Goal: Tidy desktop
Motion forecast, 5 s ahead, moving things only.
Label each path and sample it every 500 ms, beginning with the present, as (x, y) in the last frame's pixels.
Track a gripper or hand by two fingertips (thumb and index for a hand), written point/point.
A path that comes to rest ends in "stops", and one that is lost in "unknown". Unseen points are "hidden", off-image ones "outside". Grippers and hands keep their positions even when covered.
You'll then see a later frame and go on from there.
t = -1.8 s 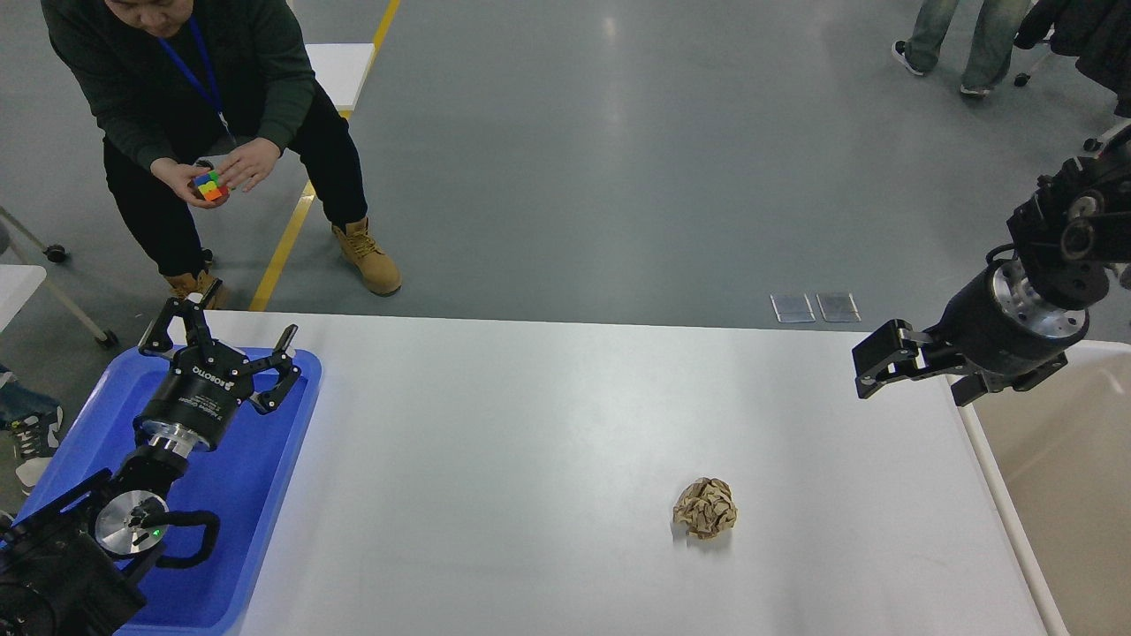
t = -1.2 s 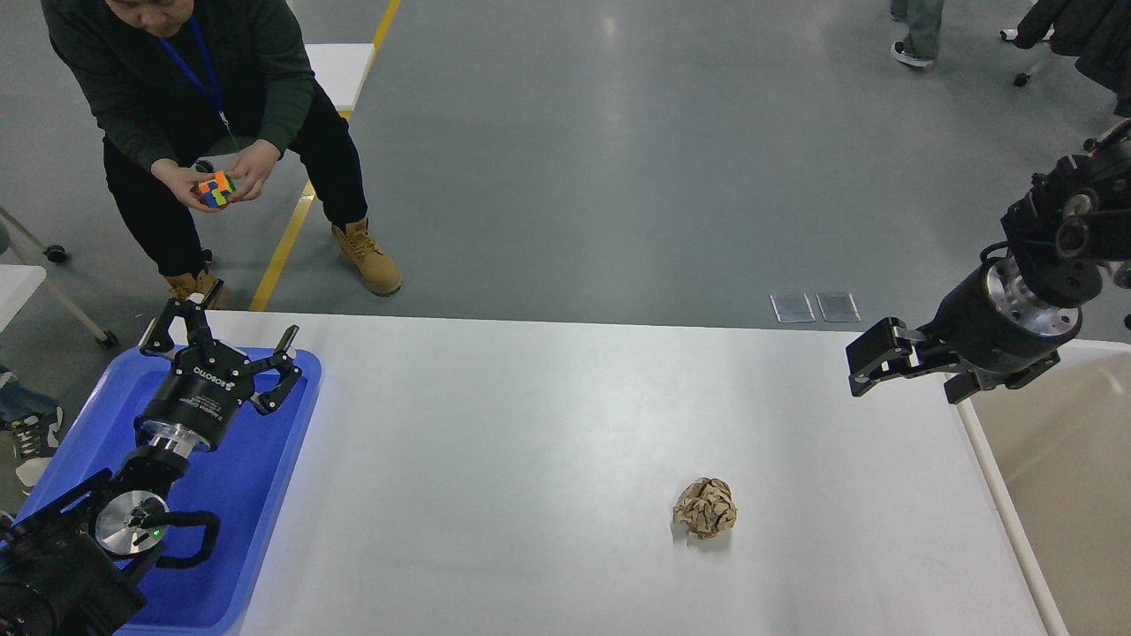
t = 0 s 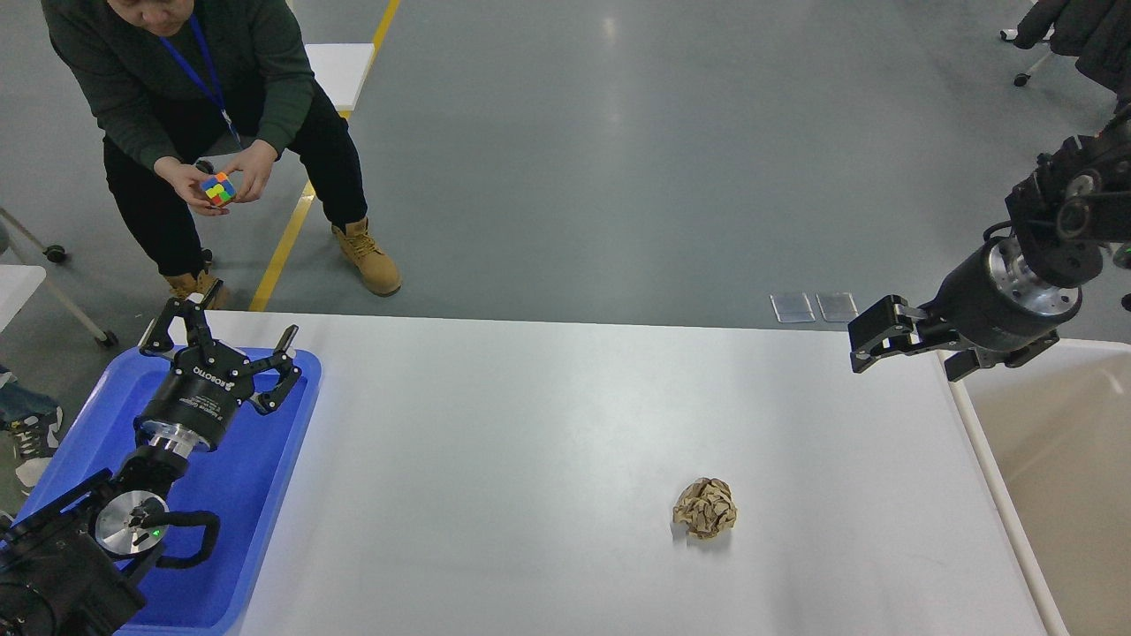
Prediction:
crumpled brown paper ball: (705, 509) (705, 509) (705, 509) (705, 509) (705, 509) (705, 509) (705, 509) (711, 508) (716, 504) (723, 477) (762, 411)
robot's right gripper: (845, 347)/(927, 358) (823, 349)/(903, 360) (732, 375)/(806, 371) (664, 424)/(733, 414) (660, 458)/(726, 451) (666, 478)/(731, 474) (669, 489)/(733, 486) (683, 494)/(720, 492) (707, 499)/(707, 499) (709, 475)/(709, 475) (761, 391)/(761, 391)

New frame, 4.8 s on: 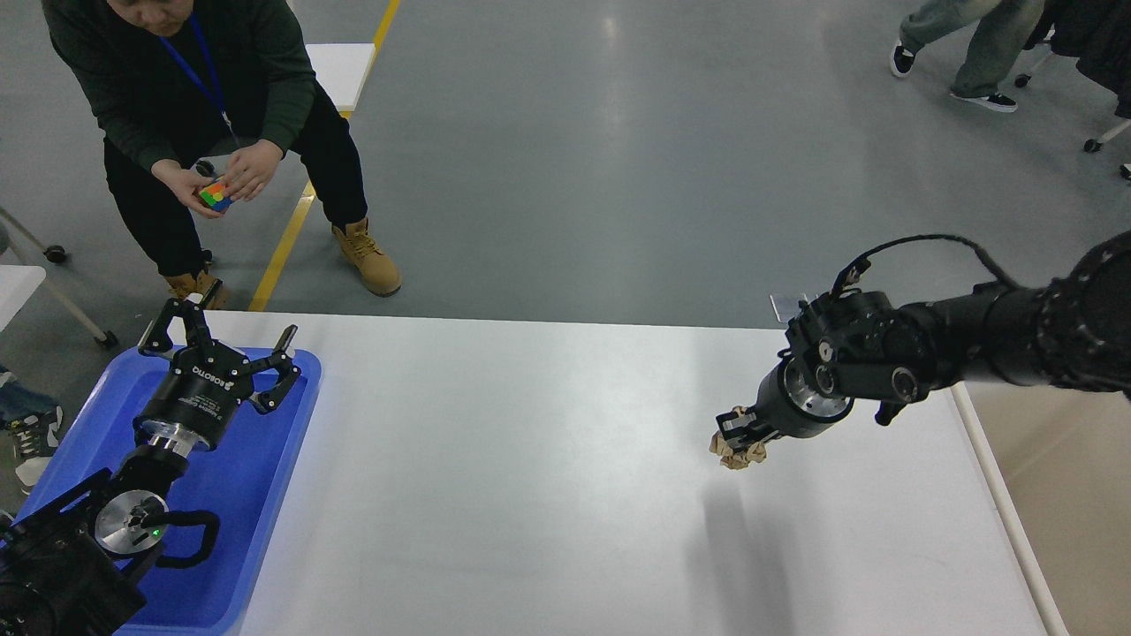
crumpled brown paper ball: (739, 440) (800, 364) (852, 307) (933, 307) (1085, 323) hidden hidden hidden hidden hidden hidden
multicolored puzzle cube: (216, 196) (217, 193) (218, 190) (220, 188) (222, 186) (226, 186) (230, 179) (242, 177) (204, 209) hidden hidden
hand on the left: (212, 180)/(217, 216) (207, 181)/(210, 213) (206, 180)/(207, 211) (211, 176)/(212, 208) (208, 178)/(212, 205) (213, 171)/(220, 205) (140, 175)/(143, 202) (22, 186)/(15, 203) outside (16, 258)/(0, 277) (75, 111)/(71, 129)
hand on the right: (226, 170)/(223, 186) (231, 171)/(229, 188) (234, 171)/(235, 192) (231, 171)/(239, 196) (234, 171)/(241, 193) (232, 170)/(242, 196) (238, 164)/(245, 192) (250, 161)/(252, 191) (198, 192)/(214, 219) outside outside
robot's right gripper: (736, 425)/(736, 425) (799, 339)/(799, 339) (837, 284)/(837, 284) (896, 288)/(896, 288) (1110, 322)/(1110, 322) outside outside outside (1124, 464)/outside outside (1129, 237)/outside

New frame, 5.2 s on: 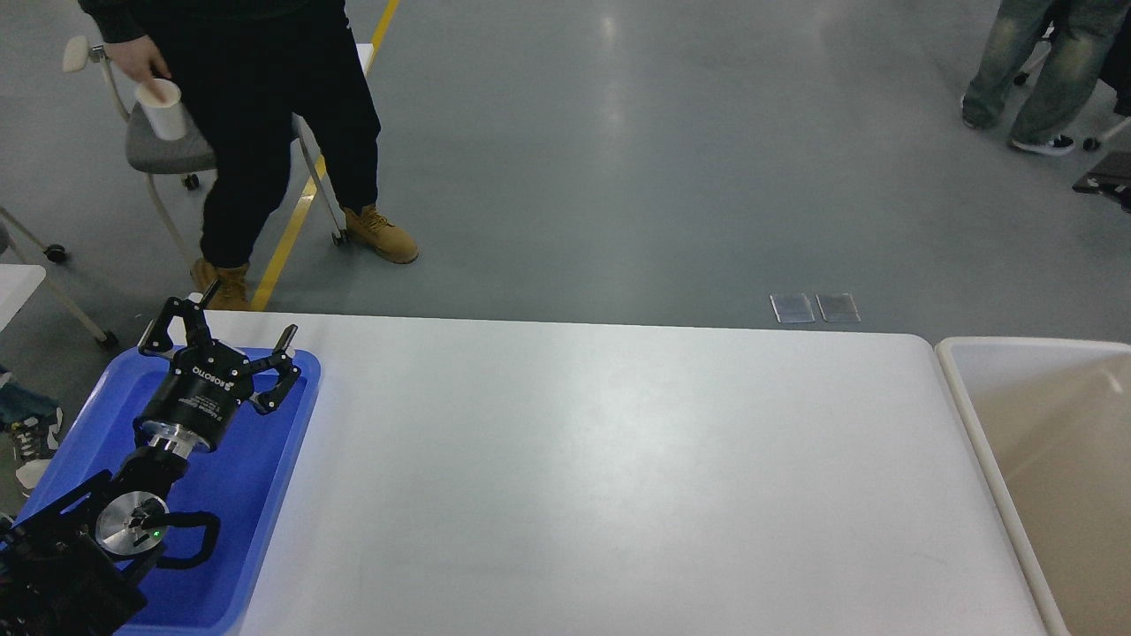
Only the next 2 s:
white paper cup: (161, 110) (320, 132) (499, 167) (679, 201) (779, 221)
hand on the left: (168, 74)/(163, 97) (324, 99)/(320, 123) (513, 135)/(502, 157) (702, 171)/(685, 191) (808, 191)/(786, 210)
robot's right gripper: (1092, 165)/outside (1062, 80)/(1037, 159) (994, 128)/(948, 197) (1025, 168)/(951, 221) unknown

